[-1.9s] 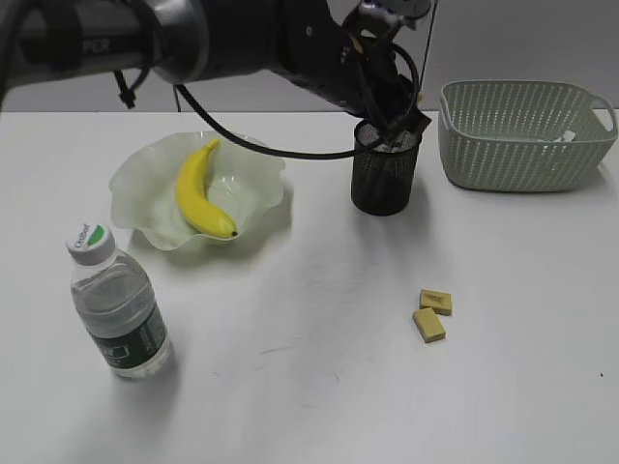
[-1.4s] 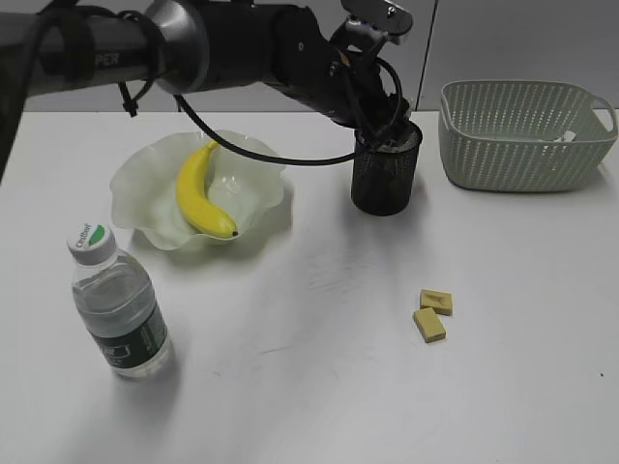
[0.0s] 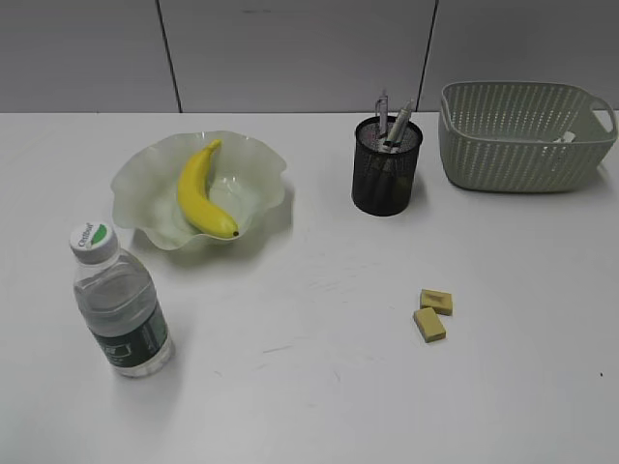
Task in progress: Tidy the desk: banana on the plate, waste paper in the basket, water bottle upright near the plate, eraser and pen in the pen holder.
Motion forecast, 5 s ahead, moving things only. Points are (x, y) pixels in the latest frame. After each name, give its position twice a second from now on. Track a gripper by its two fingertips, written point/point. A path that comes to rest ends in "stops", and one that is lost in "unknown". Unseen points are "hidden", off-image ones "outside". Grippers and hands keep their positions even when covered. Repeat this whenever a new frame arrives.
robot's left gripper: outside outside outside outside outside outside outside outside outside outside (320, 177)/(332, 205)
robot's right gripper: outside outside (488, 269)/(527, 259) (426, 334)/(463, 326) (415, 326)/(441, 321) (403, 182)/(421, 178) (380, 91)/(397, 88) (407, 91)/(442, 79) outside outside outside

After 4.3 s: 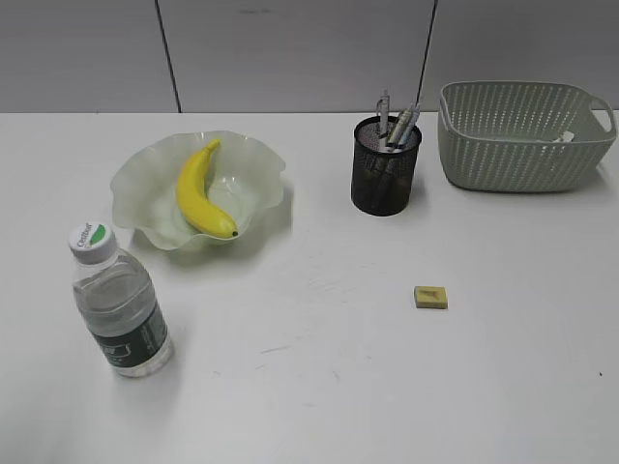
robot's left gripper: outside (142, 128)/(160, 142) (412, 222)/(426, 261) (433, 270)/(451, 304) (434, 291)/(441, 304) (441, 289)/(450, 305) (434, 288)/(452, 321) (463, 147)/(475, 160) (388, 79)/(402, 86) (380, 108)/(412, 124) (371, 37)/(398, 46)

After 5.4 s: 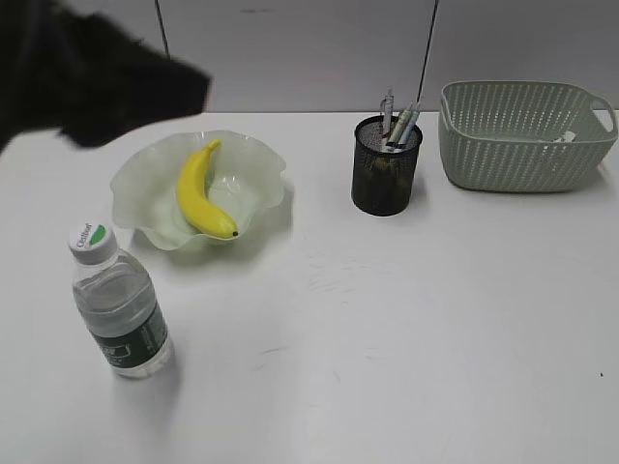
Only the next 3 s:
robot's left gripper: (165, 83)/(194, 95) outside stops

